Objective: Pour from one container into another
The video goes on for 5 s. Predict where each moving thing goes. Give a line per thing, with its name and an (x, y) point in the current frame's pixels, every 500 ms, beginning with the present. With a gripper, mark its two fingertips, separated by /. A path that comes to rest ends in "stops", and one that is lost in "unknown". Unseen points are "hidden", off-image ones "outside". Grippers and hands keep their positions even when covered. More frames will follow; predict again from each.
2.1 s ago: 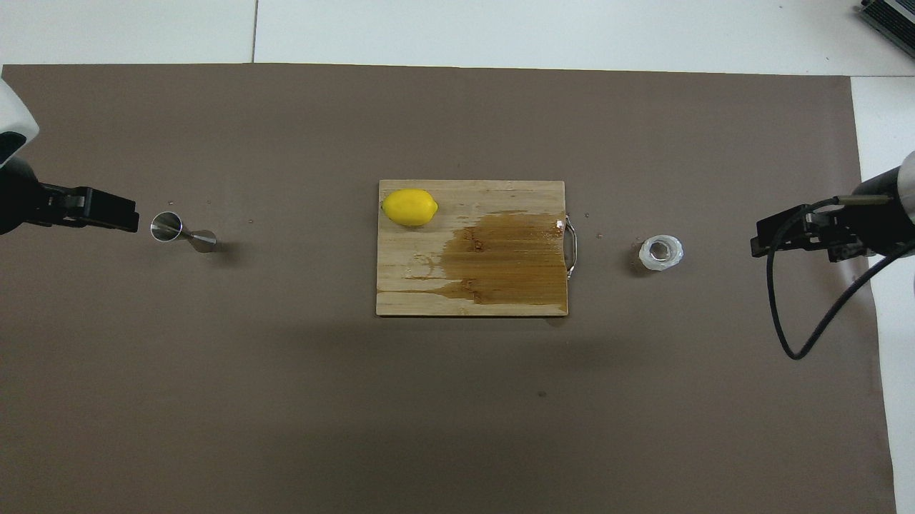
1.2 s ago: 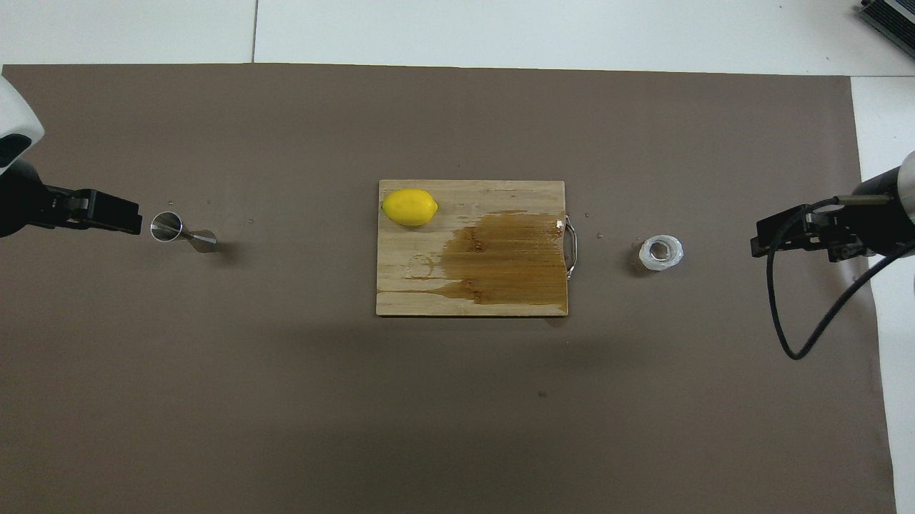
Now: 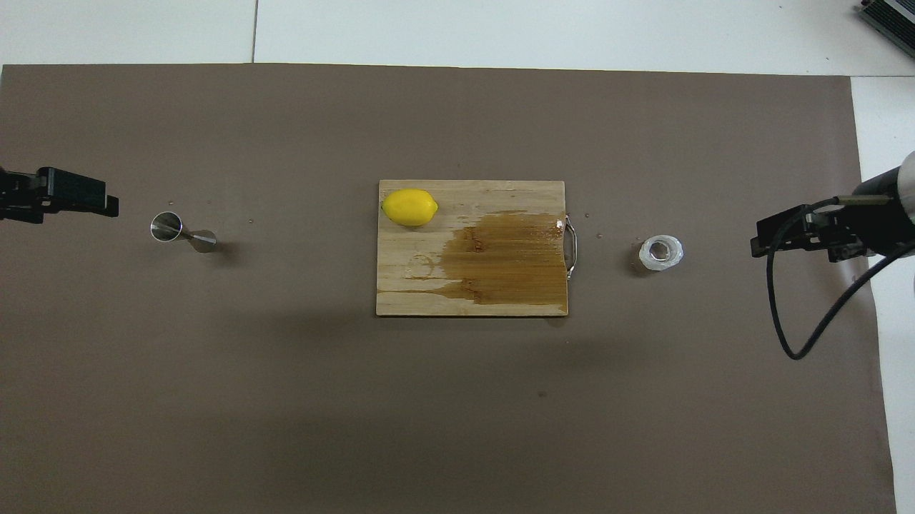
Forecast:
steel jigger: (183, 233) (183, 233) (183, 233) (183, 233) (183, 233) (183, 233) (183, 233) (183, 233) (181, 230) (173, 213) (213, 187)
robot's left gripper: (109, 208)/(37, 215) (99, 158)/(49, 200) (87, 134)/(70, 197) (82, 145)/(78, 204) (92, 159)/(92, 213) (124, 207)/(129, 256) (151, 226)/(165, 271) (179, 213)/(198, 257) (183, 216)/(194, 238) (176, 209)/(183, 221) (219, 181)/(226, 194)

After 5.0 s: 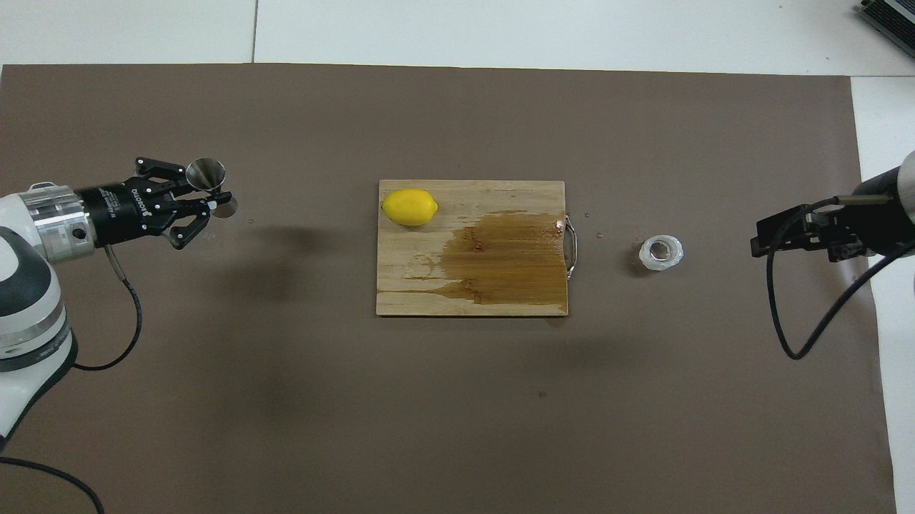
steel jigger: (212, 187) (287, 175) (347, 169) (404, 174) (461, 213) (479, 228) (489, 222) (491, 225) (487, 224) stops
robot's left gripper: (218, 182)/(225, 194) (297, 168)/(304, 182) (356, 163)/(363, 177) (414, 171)/(421, 186) (464, 202)/(469, 216) (482, 218)/(488, 231) (489, 213)/(495, 225) (489, 215)/(494, 227) (486, 214)/(491, 226) (482, 211)/(491, 232) (464, 199)/(485, 247)

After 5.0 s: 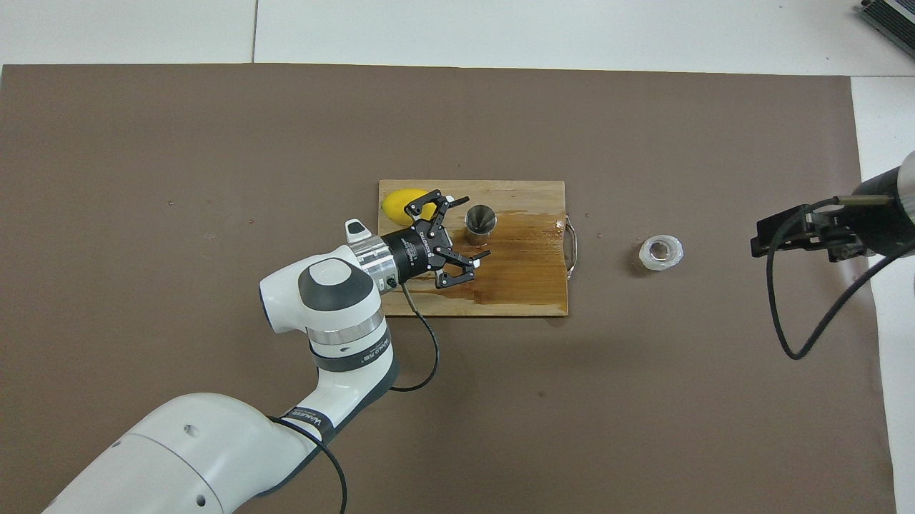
robot's left gripper: (465, 199)/(485, 247) (456, 199)/(467, 249) (456, 195)/(457, 247) (437, 191)/(420, 239) (402, 192)/(358, 220) (301, 184)/(240, 192) (155, 195)/(79, 190) (118, 186)/(38, 181) (143, 213)/(69, 209) (140, 215)/(66, 211) (139, 218)/(65, 214)
robot's right gripper: (830, 252)/(757, 248) (830, 252)/(757, 248) (845, 256)/(772, 249) (845, 253)/(775, 261) (828, 225)/(782, 265) (785, 220)/(771, 273) (732, 221)/(729, 273) (682, 231)/(679, 280) (648, 222)/(644, 271) (648, 224)/(643, 272) (643, 235)/(641, 260)

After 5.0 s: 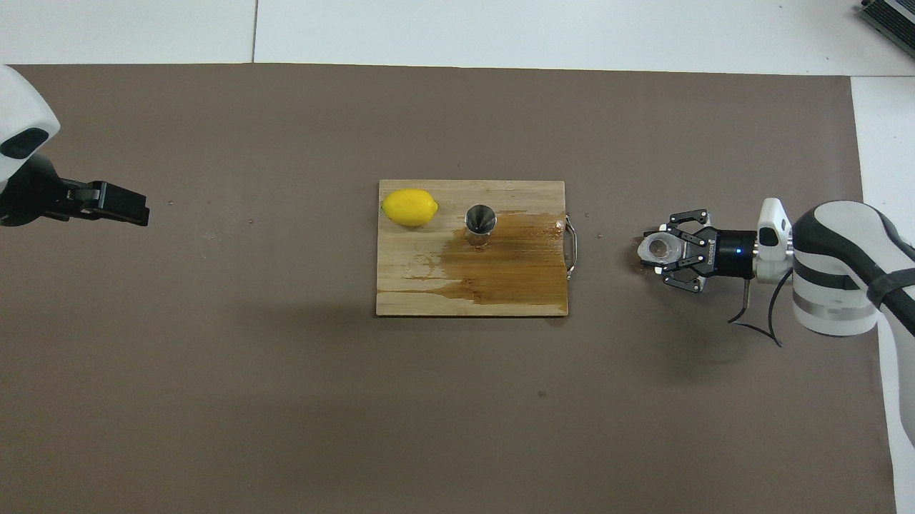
small clear glass: (661, 250) (660, 229) (596, 209) (543, 200) (509, 203) (503, 210) (500, 214) (501, 215) (502, 214) (506, 204) (566, 177)
robot's left gripper: (140, 217)/(65, 214) (130, 236)/(53, 232) stops
robot's right gripper: (643, 235)/(641, 260) (642, 211)/(639, 237) (580, 191)/(573, 219) (534, 189)/(525, 217) (515, 189)/(506, 218) (516, 192)/(510, 221) (515, 194)/(509, 223) (515, 193)/(510, 223) (516, 192)/(511, 222) (508, 188)/(502, 218) (555, 160)/(549, 192)

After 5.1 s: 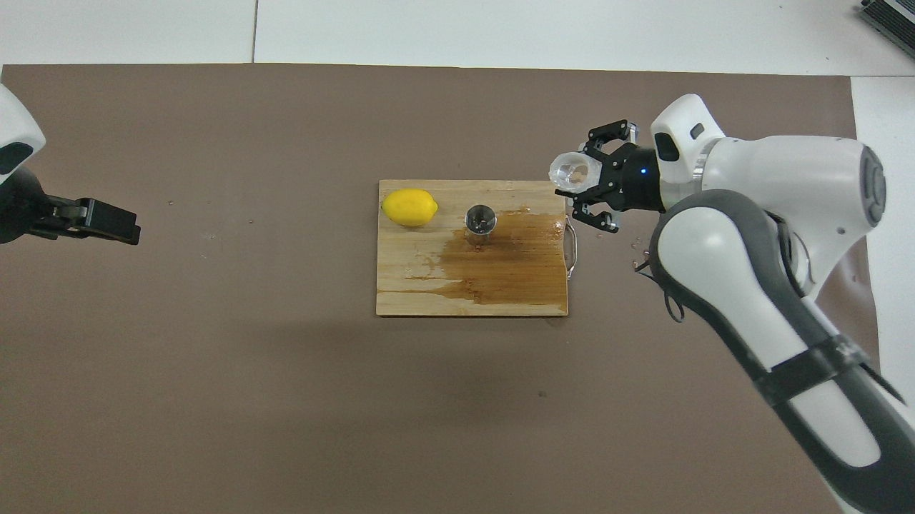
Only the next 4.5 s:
small clear glass: (575, 173) (642, 198) (681, 236) (668, 252) (662, 256) stops
robot's right gripper: (568, 159)/(561, 191) (629, 184)/(623, 213) (664, 222)/(660, 249) (645, 241)/(642, 266) (668, 224)/(660, 272) (725, 230)/(718, 282) (743, 243)/(725, 286) (736, 255)/(691, 282) (766, 272)/(699, 277) (884, 281)/(799, 277)

